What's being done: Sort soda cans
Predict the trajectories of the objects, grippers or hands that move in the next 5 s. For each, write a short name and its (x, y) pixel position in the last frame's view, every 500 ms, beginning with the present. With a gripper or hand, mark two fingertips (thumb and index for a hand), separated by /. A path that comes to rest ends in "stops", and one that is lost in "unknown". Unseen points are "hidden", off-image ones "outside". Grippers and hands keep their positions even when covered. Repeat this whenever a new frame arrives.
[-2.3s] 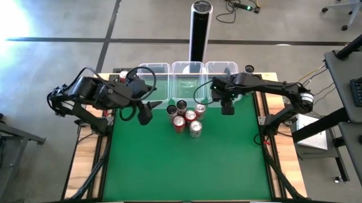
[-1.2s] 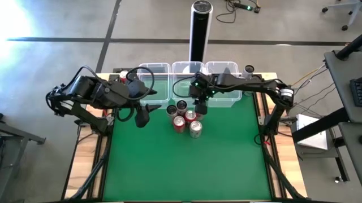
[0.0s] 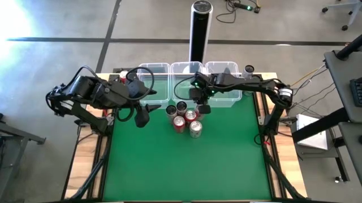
left gripper: (157, 92)/(162, 105) (157, 92)/(161, 105) (157, 92)/(161, 105) (156, 91)/(160, 105) (156, 91)/(160, 105) (156, 91)/(160, 104) (156, 91)/(160, 104) (156, 91)/(160, 104) (155, 91)/(159, 104) (153, 91)/(157, 104) (151, 93)/(154, 107)
right gripper: (193, 109)/(206, 109) (193, 109)/(206, 109) (193, 109)/(206, 109) (193, 109)/(206, 109) (193, 109)/(206, 109) (193, 110)/(206, 110) (193, 110)/(206, 110) (193, 110)/(206, 110) (193, 107)/(206, 107) (188, 104)/(201, 103) (178, 106)/(192, 104)

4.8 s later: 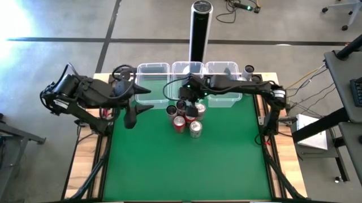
silver can with black top: (182, 109) (182, 109) (180, 110) (180, 110) (180, 110) (181, 105) (181, 100) (183, 85) (182, 88) stops
left gripper: (151, 92)/(154, 106) (151, 94)/(154, 108) (151, 94)/(154, 108) (151, 94)/(154, 108) (151, 94)/(154, 108) (151, 94)/(154, 108) (151, 94)/(154, 108) (153, 93)/(155, 108) (153, 93)/(156, 108) (151, 96)/(152, 111) (146, 101)/(146, 117)
right gripper: (179, 105)/(193, 103) (176, 108)/(189, 105) (174, 111)/(188, 108) (175, 111)/(187, 108) (175, 111)/(187, 108) (176, 105)/(188, 103) (178, 98)/(189, 98) (179, 83)/(190, 84) (177, 86)/(189, 88) (173, 93)/(187, 95) (169, 104)/(183, 104)

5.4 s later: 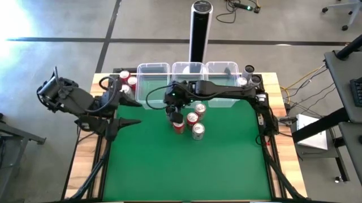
silver can with black top: (171, 114) hidden hidden (177, 102) (193, 85) (192, 89) stops
left gripper: (143, 105)/(141, 121) (143, 107)/(143, 122) (145, 102)/(145, 119) (152, 103)/(151, 121) (157, 105)/(157, 123) (157, 102)/(158, 120) (158, 99)/(160, 116) (160, 99)/(162, 116) (160, 99)/(162, 116) (160, 98)/(162, 116) (154, 98)/(155, 115)
right gripper: (166, 112)/(180, 111) (166, 114)/(178, 113) (166, 113)/(178, 113) (174, 100)/(184, 101) (189, 82)/(200, 84) (187, 86)/(198, 88) (188, 88)/(200, 89) (188, 87)/(202, 89) (195, 82)/(207, 83) (223, 72)/(232, 65) (240, 69)/(247, 59)

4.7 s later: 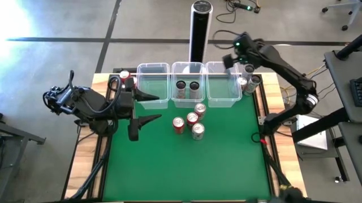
silver can with black top: (247, 74) (247, 74) (247, 74) (247, 74) (247, 74) (246, 74) (245, 74) (245, 74) (237, 67) (224, 55) (208, 53)
left gripper: (160, 98)/(162, 116) (147, 96)/(149, 113) (129, 83)/(130, 99) (119, 71)/(116, 87) (107, 73)/(107, 88) (101, 73)/(102, 87) (99, 71)/(100, 85) (97, 70)/(99, 84) (95, 68)/(98, 82) (94, 64)/(97, 79) (92, 62)/(96, 76)
right gripper: (234, 68)/(242, 58) (241, 70)/(249, 60) (240, 72)/(250, 64) (240, 74)/(253, 68) (240, 75)/(253, 70) (240, 75)/(252, 71) (240, 75)/(251, 71) (240, 75)/(251, 72) (233, 69)/(242, 64) (221, 58)/(227, 50) (209, 57)/(209, 48)
hand on the right: outside outside (253, 195)/(262, 197) outside (249, 192)/(259, 195) (250, 189)/(260, 193) (250, 186)/(260, 191) (251, 186)/(260, 191) outside outside outside

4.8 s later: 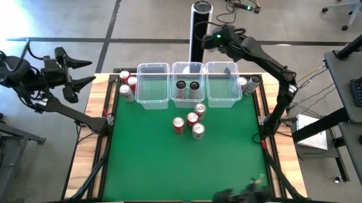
silver can with black top: (215, 47) (197, 62) (184, 75) (183, 78) stops
left gripper: (93, 63)/(96, 77) (91, 60)/(95, 74) (90, 59)/(94, 73) (91, 60)/(95, 73) (93, 61)/(97, 75) (94, 61)/(97, 75) (94, 61)/(97, 75) (92, 60)/(97, 73) (89, 55)/(96, 70) stops
right gripper: (214, 51)/(218, 42) (200, 64)/(196, 58) (189, 76)/(180, 71) (188, 79)/(178, 74) (190, 78)/(177, 72) (197, 71)/(186, 66) (223, 70)/(212, 68) (245, 78)/(234, 81) (257, 80)/(245, 85) stops

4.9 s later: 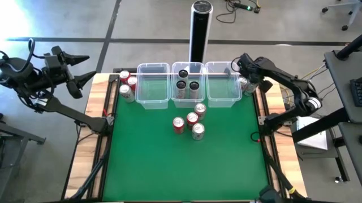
silver can with black top: (252, 85) (252, 85) (257, 72) (227, 71) (201, 70) (197, 73) (194, 76) (194, 77) hidden hidden hidden
left gripper: (90, 57)/(97, 72) (90, 57)/(97, 72) (89, 56)/(96, 71) (89, 55)/(96, 69) (88, 54)/(95, 67) (89, 54)/(95, 67) (89, 54)/(96, 67) (91, 55)/(98, 68) (96, 59)/(102, 72) (103, 63)/(107, 77) (107, 66)/(111, 81)
right gripper: (258, 81)/(247, 86) (257, 81)/(247, 86) (262, 68)/(253, 73) (231, 70)/(222, 69) (206, 72)/(197, 67) (202, 74)/(192, 70) (200, 77)/(189, 73) (200, 78)/(188, 74) (199, 82)/(186, 78) (197, 87)/(183, 84) (195, 90)/(182, 88)

